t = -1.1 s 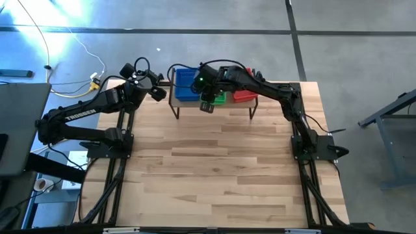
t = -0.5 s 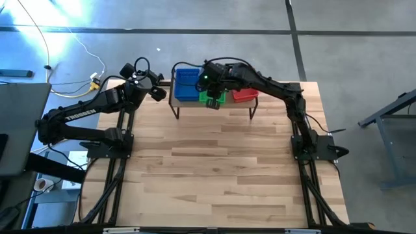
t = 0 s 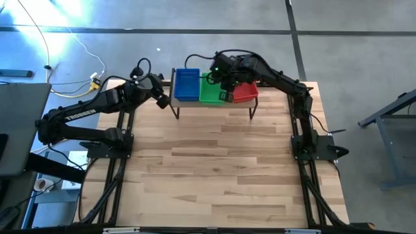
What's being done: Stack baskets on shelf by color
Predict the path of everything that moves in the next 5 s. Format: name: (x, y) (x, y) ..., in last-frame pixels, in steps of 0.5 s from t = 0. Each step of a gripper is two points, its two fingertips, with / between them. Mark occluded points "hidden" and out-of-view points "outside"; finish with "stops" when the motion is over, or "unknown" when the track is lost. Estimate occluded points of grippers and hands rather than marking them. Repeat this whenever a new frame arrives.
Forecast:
robot's left gripper: (160, 77)/(163, 80) (165, 84)/(168, 87) (166, 84)/(168, 88) (166, 84)/(168, 88) (166, 84)/(168, 88) (167, 85)/(169, 89) (172, 100)/(174, 103) (171, 120)/(171, 124) (167, 133)/(166, 137) (162, 137)/(162, 142) (164, 140)/(163, 145)
robot's right gripper: (223, 85)/(224, 81) (238, 80)/(240, 76) (255, 78)/(257, 75) (263, 87)/(265, 84) (256, 91)/(258, 88) (256, 93)/(258, 90) (258, 104)/(260, 101) (256, 118)/(256, 114) (254, 128)/(254, 125) (257, 133)/(257, 130) (258, 136)/(258, 133)

